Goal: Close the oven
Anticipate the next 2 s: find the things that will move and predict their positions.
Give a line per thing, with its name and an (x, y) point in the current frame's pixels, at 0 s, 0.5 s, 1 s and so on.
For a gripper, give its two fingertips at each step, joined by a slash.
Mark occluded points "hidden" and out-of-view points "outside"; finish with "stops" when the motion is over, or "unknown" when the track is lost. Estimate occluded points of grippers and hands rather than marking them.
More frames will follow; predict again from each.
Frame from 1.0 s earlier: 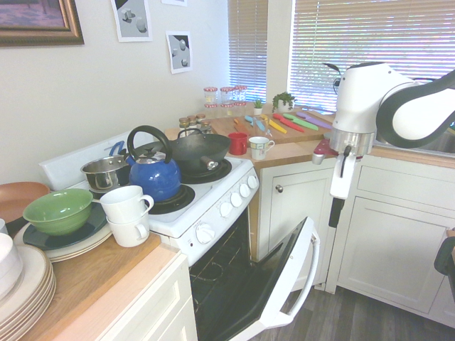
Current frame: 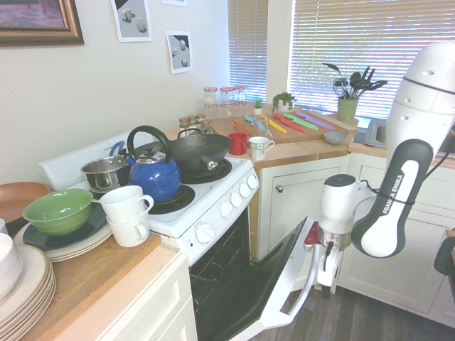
white oven door: (259, 289) (259, 289) (252, 288) (240, 284) (233, 281)
robot gripper: (325, 298)/(327, 295) (301, 298)/(303, 295) (277, 304)/(280, 300) (251, 290)/(254, 287) (235, 279)/(237, 276)

